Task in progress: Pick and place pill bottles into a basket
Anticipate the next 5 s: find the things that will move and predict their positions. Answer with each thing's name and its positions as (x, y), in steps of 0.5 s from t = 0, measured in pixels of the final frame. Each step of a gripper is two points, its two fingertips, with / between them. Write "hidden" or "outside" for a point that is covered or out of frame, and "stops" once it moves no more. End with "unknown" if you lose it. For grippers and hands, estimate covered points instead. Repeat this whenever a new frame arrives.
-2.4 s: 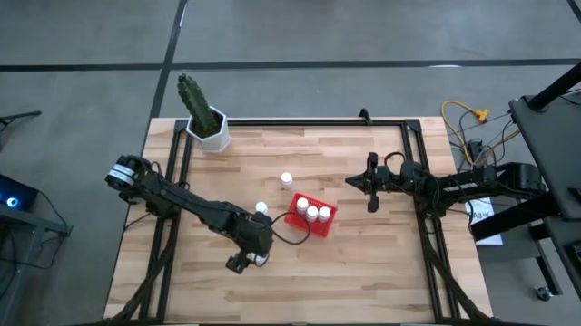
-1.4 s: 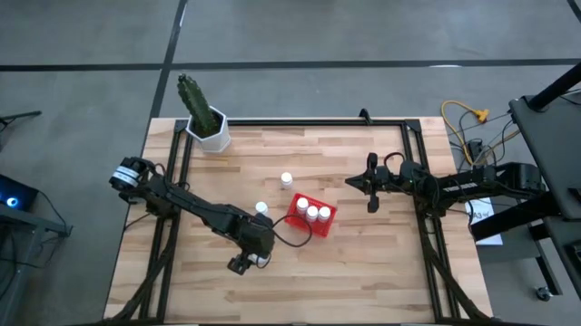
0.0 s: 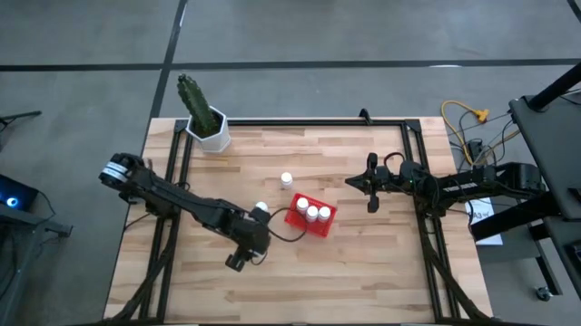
white pill bottle: (258, 252) (257, 227) (261, 212) (264, 199) stops
robot's left gripper: (265, 245)/(259, 255) (260, 221)/(256, 232) (262, 202)/(260, 214) (261, 191)/(261, 203) stops
robot's right gripper: (345, 181)/(345, 181) (345, 181)/(345, 181) (343, 179)/(343, 179) (340, 181)/(340, 181) (313, 181)/(313, 181) (312, 159)/(312, 159) (313, 159)/(313, 159) (310, 189)/(310, 189) (310, 204)/(310, 204) (310, 199)/(310, 199) (309, 197)/(309, 197)

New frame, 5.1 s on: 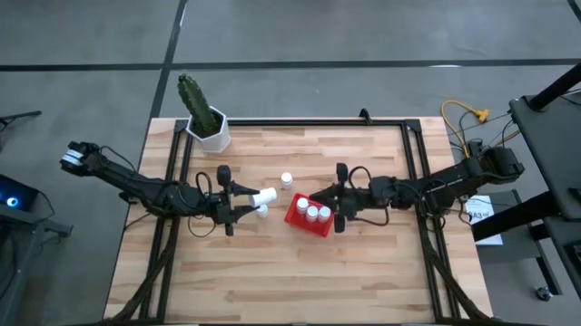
robot's right gripper: (309, 197)/(309, 197) (309, 198)/(309, 187) (309, 191)/(312, 175) (301, 185)/(303, 174) (287, 182)/(288, 169) (282, 188)/(285, 173) (280, 198)/(282, 181) (277, 201)/(279, 185) (276, 203)/(278, 186) (276, 211)/(277, 194) (275, 214)/(276, 196)

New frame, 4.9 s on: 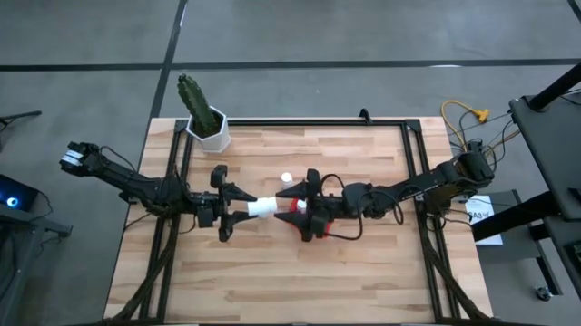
white pill bottle: (262, 206) (261, 212) (262, 213) (266, 213) (269, 214) (269, 215) (269, 214) (269, 208) (285, 203) (305, 207) (316, 217)
robot's left gripper: (256, 200)/(257, 213) (254, 206)/(255, 219) (255, 206)/(255, 219) (260, 207)/(260, 220) (262, 208)/(263, 220) (262, 208)/(263, 220) (262, 206)/(263, 222) (254, 190)/(257, 211) (242, 175)/(246, 196) (246, 176)/(250, 196) (246, 173)/(251, 194)
robot's right gripper: (275, 214)/(276, 195) (275, 219)/(275, 200) (276, 222)/(275, 204) (275, 222)/(275, 204) (275, 222)/(275, 204) (275, 218)/(275, 208) (275, 218)/(275, 209) (275, 211)/(275, 201) (286, 207)/(285, 198) (313, 214)/(312, 204) (323, 222)/(321, 212)

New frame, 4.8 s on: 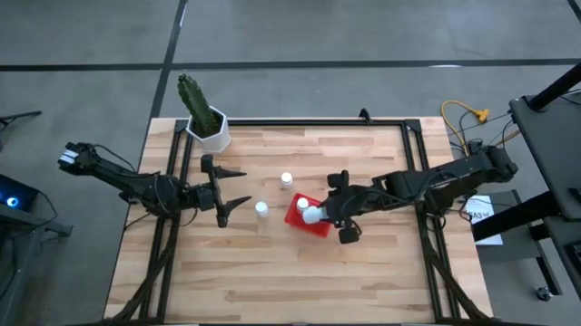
white pill bottle: (314, 215) (319, 220) (322, 220) (322, 226) stops
robot's left gripper: (246, 174)/(251, 194) (247, 176)/(251, 196) (242, 185)/(244, 205) (236, 181)/(238, 201) stops
robot's right gripper: (320, 219)/(319, 209) (326, 223)/(324, 214) (329, 224)/(327, 215) (329, 229)/(327, 220) (326, 228)/(324, 220) (325, 227)/(323, 218) (324, 226)/(323, 217) (326, 225)/(325, 216) (325, 227)/(324, 219) stops

